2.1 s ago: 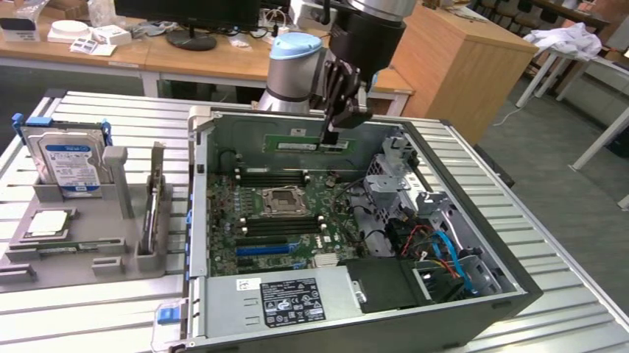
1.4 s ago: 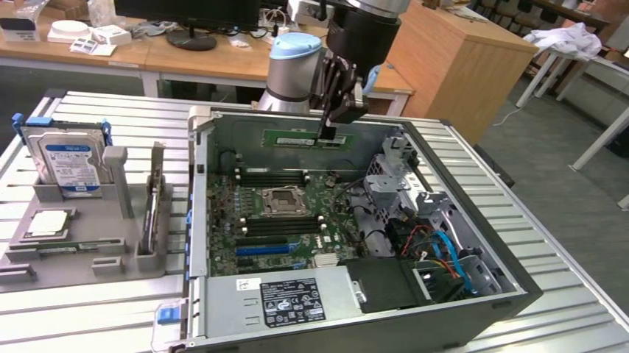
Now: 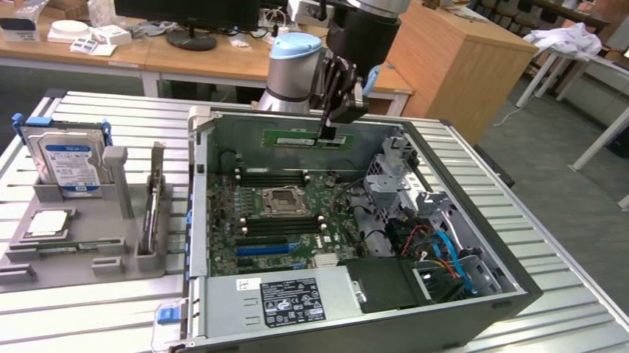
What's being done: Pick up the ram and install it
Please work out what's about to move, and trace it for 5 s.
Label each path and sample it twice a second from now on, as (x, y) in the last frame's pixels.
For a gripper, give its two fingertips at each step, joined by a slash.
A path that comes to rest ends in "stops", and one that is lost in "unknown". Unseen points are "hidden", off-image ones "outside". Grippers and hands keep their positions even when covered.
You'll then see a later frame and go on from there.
green RAM stick: (308, 139) (307, 142) (306, 146) (305, 150) (303, 153) (302, 157) (301, 161) (300, 164) (299, 166) stops
gripper: (323, 136)/(324, 136) (323, 138)/(323, 139) (321, 142)/(322, 142) (320, 146)/(320, 147) (319, 150)/(319, 150) (317, 153)/(317, 154) (316, 156)/(316, 157) (315, 160)/(315, 161) (313, 164)/(314, 164) stops

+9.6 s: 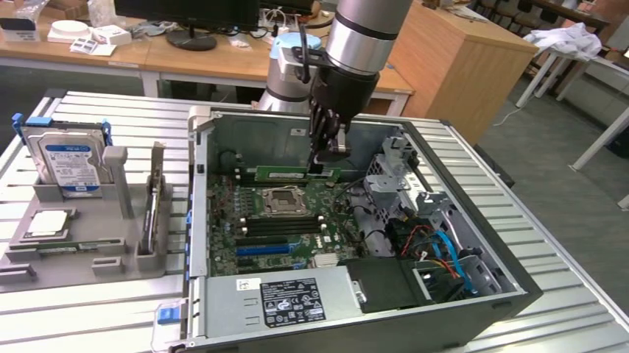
green RAM stick: (298, 175) (297, 175) (297, 176) (296, 179) (296, 181) (295, 183) (295, 185) (294, 187) (293, 189) (293, 191) (292, 194)
gripper: (312, 170)/(313, 171) (312, 170)/(312, 171) (312, 172)/(312, 173) (311, 175)/(311, 176) (310, 177)/(310, 178) (310, 179)/(310, 180) (309, 181)/(310, 181) (309, 182)/(309, 183) (308, 184)/(309, 185) (308, 187)/(308, 188) (306, 191)/(307, 191)

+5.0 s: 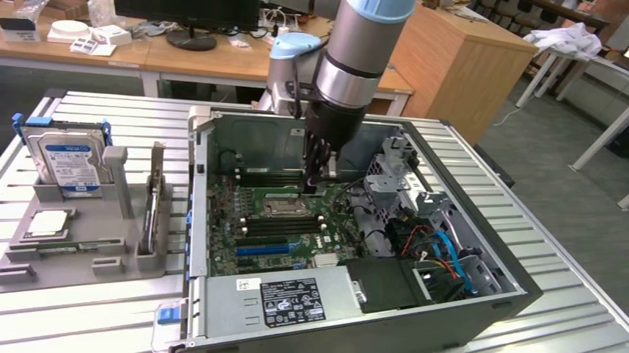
green RAM stick: (292, 194) (291, 197) (290, 200) (290, 203) (289, 205) (288, 206) (288, 207) (287, 209) stops
gripper: (306, 191)/(307, 191) (305, 194)/(306, 195) (305, 197)/(305, 197) (304, 199)/(304, 200) (303, 201)/(304, 202) (303, 203)/(303, 204) (303, 204)/(303, 205) (302, 206)/(302, 207) stops

